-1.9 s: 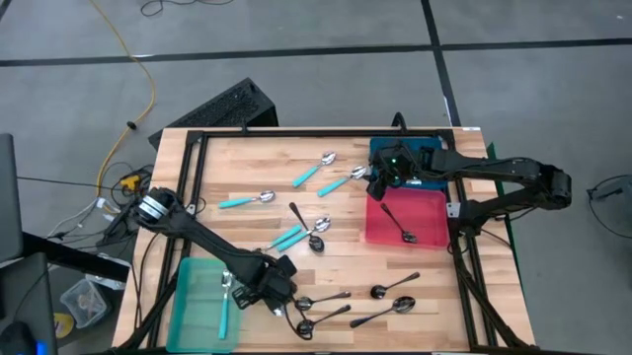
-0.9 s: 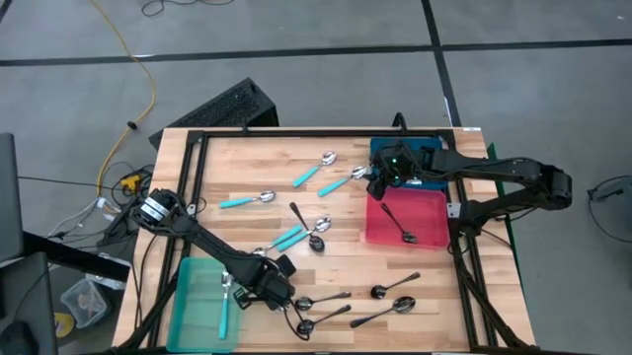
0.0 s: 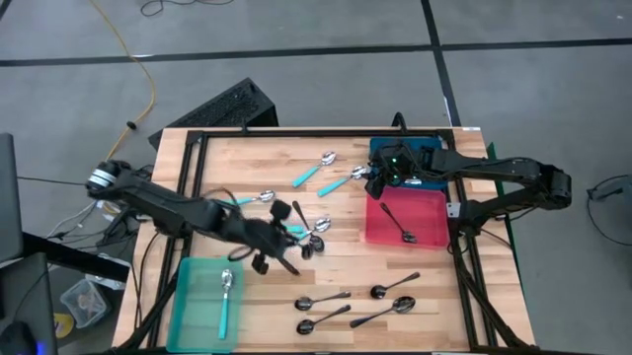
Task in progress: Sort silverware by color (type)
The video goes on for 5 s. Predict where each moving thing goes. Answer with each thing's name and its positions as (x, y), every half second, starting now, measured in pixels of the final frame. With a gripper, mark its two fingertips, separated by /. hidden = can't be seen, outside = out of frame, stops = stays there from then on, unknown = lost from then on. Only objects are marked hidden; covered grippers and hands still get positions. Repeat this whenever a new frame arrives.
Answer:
orange-handled spoon: (279, 259) (281, 211) (284, 192) (286, 183) (286, 181) (289, 183) (294, 181) (301, 177) hidden hidden hidden
robot's left gripper: (296, 240)/(295, 241) (295, 205)/(295, 206) (288, 173)/(289, 174) (292, 175)/(293, 176) (290, 173)/(291, 174) (295, 178)/(296, 179) (294, 178)/(297, 182) (294, 175)/(300, 183) (297, 177)/(301, 186) (275, 167)/(279, 178) (265, 165)/(269, 176)
robot's right gripper: (360, 176)/(367, 166) (341, 178)/(346, 166) (317, 176)/(324, 165) (299, 180)/(307, 166) (286, 180)/(297, 163) (293, 172)/(294, 170) (295, 170)/(295, 169) (311, 155)/(312, 153) (341, 134)/(341, 133) (357, 133)/(358, 132) (358, 144)/(358, 143)

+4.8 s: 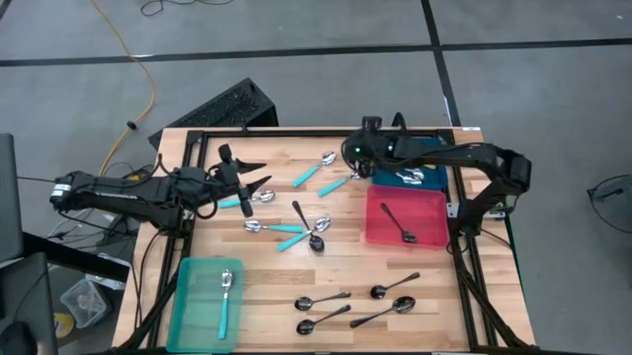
robot's left gripper: (266, 165)/(270, 175) (265, 167)/(269, 177) (266, 169)/(270, 180) (266, 171)/(269, 181) (267, 172)/(270, 183) (266, 173)/(270, 183) (266, 172)/(270, 183) (266, 172)/(270, 183) (267, 173)/(270, 183) (266, 169)/(270, 179) (273, 178)/(276, 190)
robot's right gripper: (359, 140)/(359, 139) (360, 143)/(360, 142) (369, 144)/(370, 143) (384, 151)/(385, 150) (376, 156)/(376, 155) (382, 152)/(382, 151) (390, 155)/(391, 154) (390, 159)/(391, 157) (387, 164)/(390, 156) (383, 156)/(387, 145) (375, 159)/(379, 148)

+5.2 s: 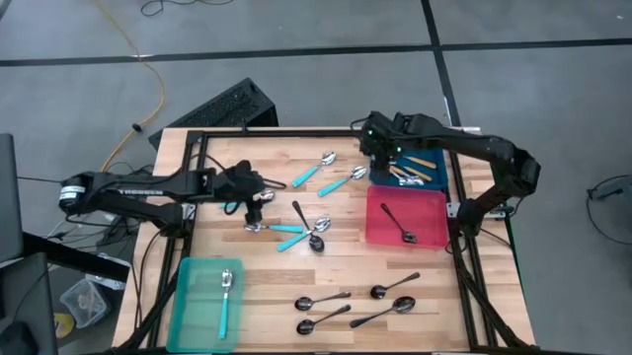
teal-handled spoon: (248, 200) (248, 200) (248, 200) (248, 200) (249, 197) (250, 193) (252, 191) (260, 197) (265, 191) (269, 176) (273, 175)
robot's left gripper: (268, 187)/(271, 199) (254, 189)/(258, 200) (250, 189)/(254, 199) (249, 192)/(253, 202) (250, 198)/(252, 203) (252, 196)/(252, 196) (255, 185)/(256, 186) (267, 184)/(267, 185) (262, 170)/(262, 170) (270, 166)/(271, 167) (278, 171)/(278, 172)
robot's right gripper: (371, 166)/(374, 154) (369, 173)/(372, 160) (369, 173)/(372, 160) (369, 173)/(372, 160) (369, 173)/(372, 161) (367, 175)/(370, 163) (355, 178)/(358, 165) (302, 182)/(304, 166) (294, 187)/(300, 171) (282, 173)/(292, 160) (281, 168)/(291, 156)

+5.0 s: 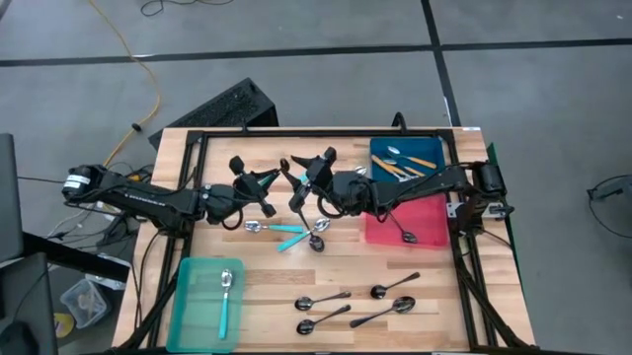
teal-handled spoon: (273, 175) (273, 176) (274, 177) (276, 182) (271, 204) (257, 233) (231, 271) (218, 295) (227, 295) stops
robot's left gripper: (278, 171)/(278, 172) (280, 174)/(280, 175) (281, 176)/(282, 178) (276, 172)/(283, 184) (250, 154)/(260, 166) (198, 124)/(208, 134) (187, 120)/(195, 130) (194, 125)/(203, 135) stops
robot's right gripper: (281, 168)/(291, 156) (284, 167)/(288, 161) (285, 165)/(286, 164) (290, 160)/(291, 159) (299, 166)/(299, 166) (262, 217)/(262, 216) (222, 251)/(222, 250) (215, 264)/(214, 264) (221, 267)/(221, 266) (226, 263)/(226, 261) (228, 264)/(229, 259)

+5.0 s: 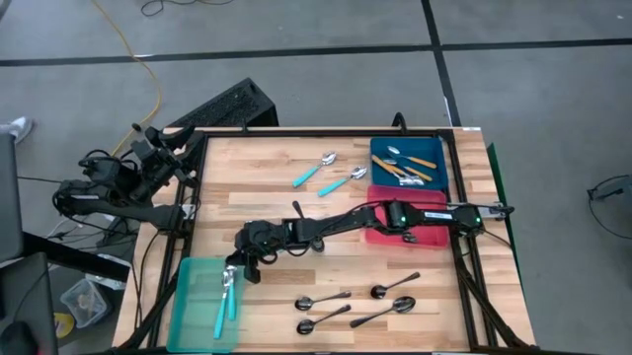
teal-handled spoon: hidden hidden (274, 228) (275, 227) (279, 225) (279, 224) (279, 223) (278, 223) (246, 221) (235, 278) (236, 279)
robot's left gripper: (197, 127)/(206, 138) (197, 127)/(206, 138) (208, 138)/(217, 149) (214, 145)/(222, 156) stops
robot's right gripper: (228, 264)/(229, 259) (229, 262)/(229, 252) (249, 228)/(248, 218) (262, 238)/(262, 229) (261, 233)/(262, 224) (268, 225)/(269, 216) (273, 223)/(273, 220) (269, 221)/(269, 220) (237, 224)/(237, 222) (225, 285)/(223, 283) (228, 289)/(226, 287)

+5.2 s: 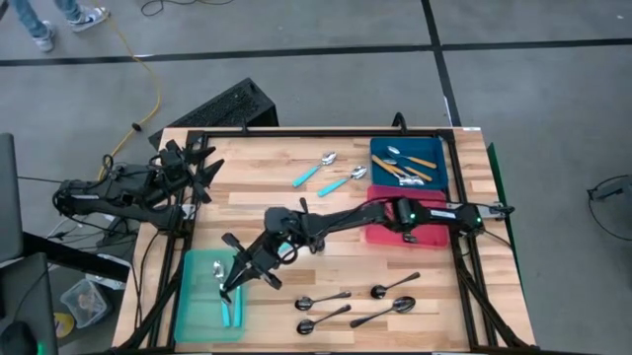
teal-handled spoon: (236, 280) (232, 276) (235, 277) (237, 280) (238, 281) (238, 283) (238, 285) (237, 284) (237, 282) (238, 287) (239, 296)

